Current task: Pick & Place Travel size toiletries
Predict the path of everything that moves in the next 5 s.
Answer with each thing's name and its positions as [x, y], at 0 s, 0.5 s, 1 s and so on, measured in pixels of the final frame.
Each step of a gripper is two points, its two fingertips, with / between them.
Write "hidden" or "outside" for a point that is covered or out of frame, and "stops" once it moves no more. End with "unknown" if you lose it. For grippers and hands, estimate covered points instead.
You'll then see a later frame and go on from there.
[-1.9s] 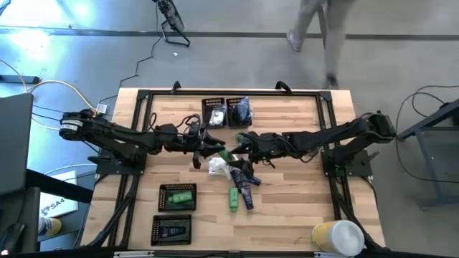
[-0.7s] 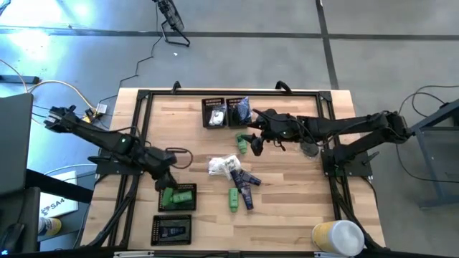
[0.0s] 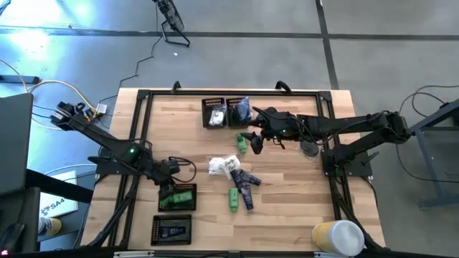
robot's left gripper: [177, 187]/[177, 190] [179, 186]/[181, 194] [179, 188]/[180, 193] [176, 195]/[177, 198] [176, 195]/[177, 198] [187, 179]/[188, 183] [209, 141]/[209, 145] [211, 119]/[212, 122] [207, 106]/[208, 110] stops
robot's right gripper: [241, 133]/[247, 124] [241, 134]/[247, 124] [241, 134]/[247, 124] [241, 134]/[247, 124] [241, 134]/[247, 124] [241, 136]/[246, 126] [241, 141]/[245, 130] [238, 136]/[243, 126] [236, 130]/[245, 124] [235, 142]/[245, 138] [238, 142]/[248, 138]

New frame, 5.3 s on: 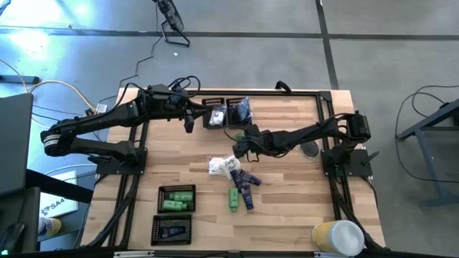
green travel bottle: [242, 143] [242, 143] [242, 143] [242, 143] [243, 144] [245, 145] [247, 146] hidden hidden hidden [252, 146]
robot's right gripper: [238, 143]/[247, 139] [236, 147]/[245, 143] [237, 147]/[243, 145] [236, 145]/[240, 142] [240, 142]/[240, 142] [239, 138]/[239, 138] [244, 147]/[244, 147] [243, 151]/[243, 151] [238, 144]/[238, 144] [251, 147]/[251, 147] [260, 155]/[260, 155]

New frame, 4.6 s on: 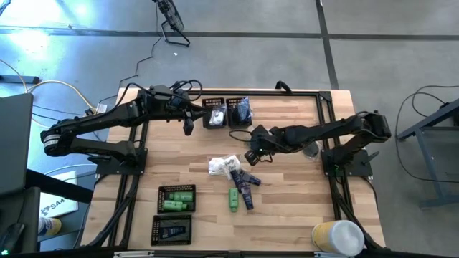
robot's right gripper: [254, 146]/[254, 146] [260, 156]/[261, 155] [258, 151]/[265, 145] [259, 154]/[265, 149] [257, 156]/[263, 150] [256, 157]/[263, 151] [257, 155]/[262, 151] stops

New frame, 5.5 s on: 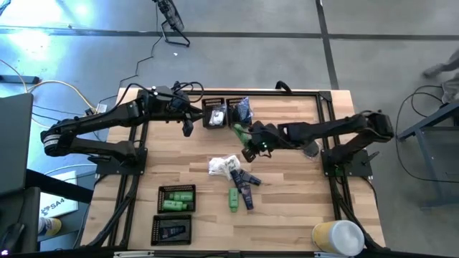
green travel bottle: [242, 135] [235, 124] [229, 117] [228, 116] [227, 116] [227, 116] [227, 116] [226, 116] [226, 117] [226, 118] [225, 120]
robot's left gripper: [203, 111]/[205, 115] [207, 110]/[208, 114] [210, 107]/[211, 117] [221, 110]/[219, 122] [229, 110]/[225, 122] [234, 114]/[229, 126] [234, 115]/[230, 125] stops
robot's right gripper: [245, 145]/[248, 142] [235, 134]/[237, 131] [230, 128]/[232, 125] [229, 126]/[232, 123] [228, 128]/[230, 125] [228, 128]/[230, 125] [228, 128]/[230, 125] [228, 128]/[230, 125] [228, 128]/[230, 125] [228, 129]/[231, 124] [228, 135]/[234, 123]

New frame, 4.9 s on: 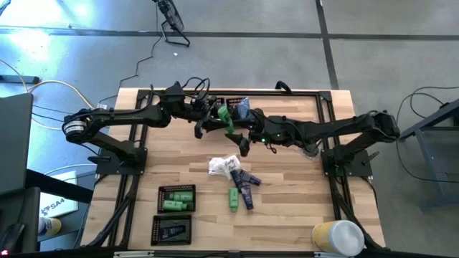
green travel bottle: [226, 119] [220, 125] [206, 142] [184, 166] [175, 180] [176, 196] [181, 199] stops
robot's left gripper: [233, 118]/[230, 125] [229, 119]/[225, 125] [212, 141]/[209, 145] [184, 166]/[184, 172] [175, 176]/[177, 183] [174, 191]/[177, 198] [179, 195]/[181, 202] [180, 194]/[182, 202] [179, 194]/[181, 204] [176, 195]/[177, 201] [177, 190]/[177, 192]
robot's right gripper: [226, 134]/[232, 123] [237, 134]/[243, 123] [239, 132]/[245, 121] [241, 131]/[248, 120] stops

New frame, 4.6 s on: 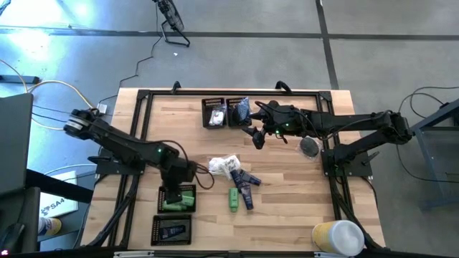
black disc in clear wrapper: [309, 148] [309, 148] [309, 148] [309, 148] [309, 148] [309, 148] [309, 148] hidden hidden [308, 148] [282, 154]
robot's left gripper: [175, 196]/[176, 201] [178, 186]/[178, 187] [195, 149]/[195, 150] [214, 121]/[214, 123] [217, 106]/[217, 107] [215, 99]/[215, 100] [214, 101]/[214, 102] [213, 104]/[213, 105] stops
robot's right gripper: [242, 128]/[249, 117] [243, 128]/[249, 117] [242, 128]/[249, 117] [243, 126]/[250, 117] [246, 123]/[255, 115] [279, 134]/[291, 132] [298, 142]/[298, 142] [303, 152]/[303, 152] [307, 147]/[307, 147] [307, 149]/[307, 149] [279, 155]/[279, 155]

